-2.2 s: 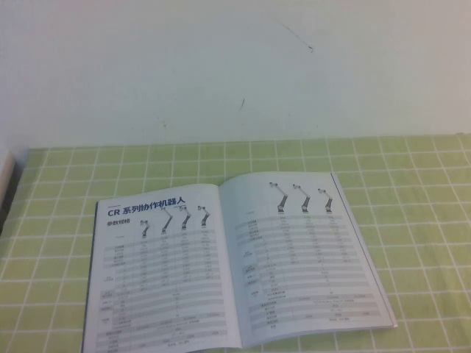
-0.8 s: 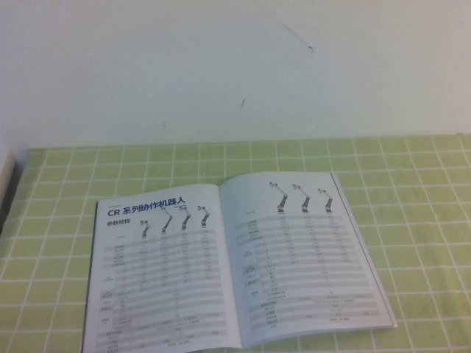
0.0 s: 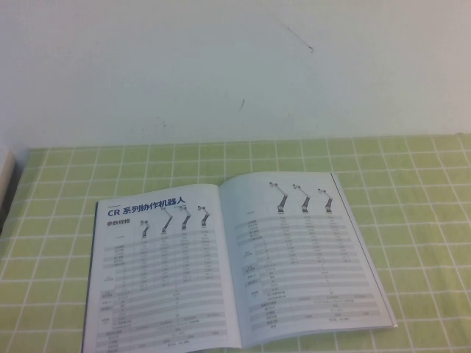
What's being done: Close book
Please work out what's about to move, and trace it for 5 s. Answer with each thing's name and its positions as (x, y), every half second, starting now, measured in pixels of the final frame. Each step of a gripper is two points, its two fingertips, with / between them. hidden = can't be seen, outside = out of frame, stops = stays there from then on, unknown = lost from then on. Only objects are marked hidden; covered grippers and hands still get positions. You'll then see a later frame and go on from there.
left gripper: outside outside outside outside outside outside outside outside (32, 302)/(35, 315) (83, 286)/(83, 298) (120, 268)/(118, 280)

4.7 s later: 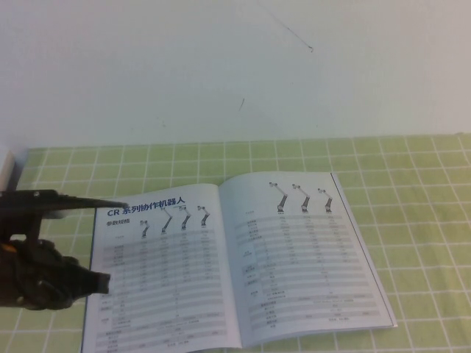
dark blue robot catalogue book: (235, 265) (235, 265) (233, 266) (242, 264) (250, 261) (268, 250) (283, 248) (287, 255) stops
left gripper: (109, 278)/(107, 290) (127, 262)/(125, 273) (121, 269)/(119, 280) (141, 269)/(138, 280) (160, 268)/(157, 280) (218, 228)/(214, 239) (213, 190)/(209, 200) (111, 213)/(107, 226) (47, 303)/(44, 319) (19, 282)/(26, 287) (30, 277)/(38, 290)
right gripper: outside (336, 250)/(344, 260) (319, 256)/(327, 267) (319, 255)/(327, 266) (319, 255)/(326, 264) (334, 249)/(342, 257) (390, 206)/(399, 214) (456, 148)/(467, 159) outside outside outside

